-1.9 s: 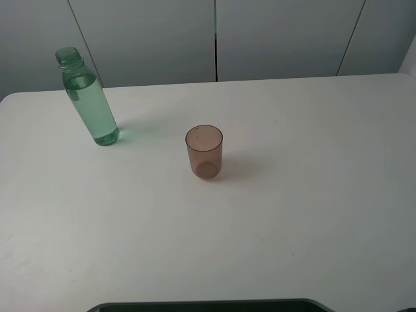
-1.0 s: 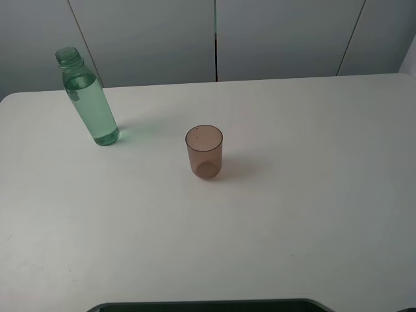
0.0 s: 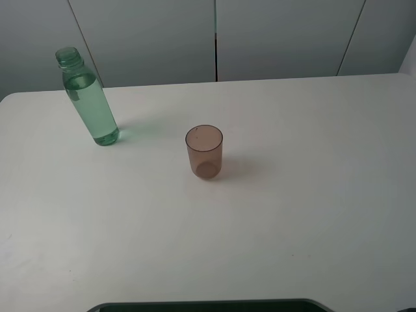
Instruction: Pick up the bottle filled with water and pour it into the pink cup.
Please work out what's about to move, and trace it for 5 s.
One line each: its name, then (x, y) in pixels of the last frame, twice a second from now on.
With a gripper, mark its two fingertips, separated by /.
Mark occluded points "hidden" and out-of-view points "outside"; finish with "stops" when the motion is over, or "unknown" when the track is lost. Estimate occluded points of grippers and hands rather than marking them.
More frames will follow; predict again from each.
green transparent water bottle: (89, 99) (89, 99) (89, 99) (89, 99) (89, 99) (89, 99) (92, 97) (94, 95) (96, 94) (98, 94) (103, 94)
black robot gripper: outside outside (12, 69)/(0, 70) (44, 104)/(6, 103) (60, 107)/(14, 106) (80, 91)/(38, 90) (99, 84)/(61, 81) (112, 81)/(74, 78) (118, 84)/(83, 79) (119, 86)/(88, 79) (125, 89)/(94, 80)

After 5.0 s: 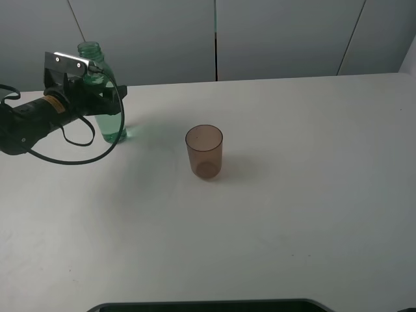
green transparent water bottle: (103, 94) (128, 73) (153, 53) (164, 70) (169, 76) (164, 74) stops
black robot gripper: (125, 89)/(94, 80) (152, 76)/(123, 60) (178, 62)/(151, 41) (187, 85)/(170, 50) (190, 95)/(183, 55) (186, 94)/(186, 56) (183, 95)/(185, 58) (183, 97)/(186, 58) stops

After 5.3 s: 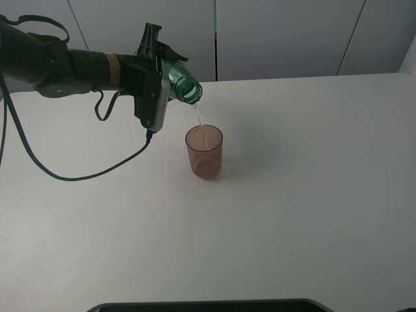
green transparent water bottle: (162, 72) (162, 72) (162, 73) (162, 73) (163, 72) (163, 72) (164, 52) (142, 26) (88, 38) (83, 63) (98, 85)
black robot gripper: (179, 97)/(188, 60) (179, 97)/(188, 60) (178, 97)/(188, 60) (177, 97)/(188, 60) (179, 97)/(188, 60) (180, 96)/(188, 59) (190, 65)/(178, 32) (168, 18)/(134, 7) (107, 14)/(71, 11) (103, 47)/(68, 44) (119, 77)/(85, 74)

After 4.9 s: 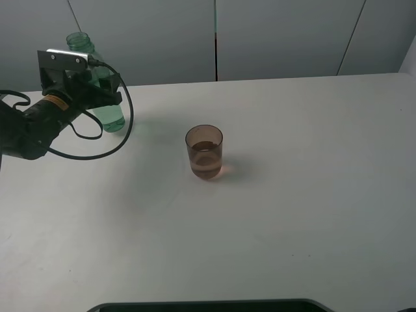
black robot gripper: (118, 76)/(84, 73) (122, 82)/(89, 78) (123, 79)/(83, 75) (110, 49)/(69, 46) (97, 20)/(55, 16) outside outside outside outside outside outside

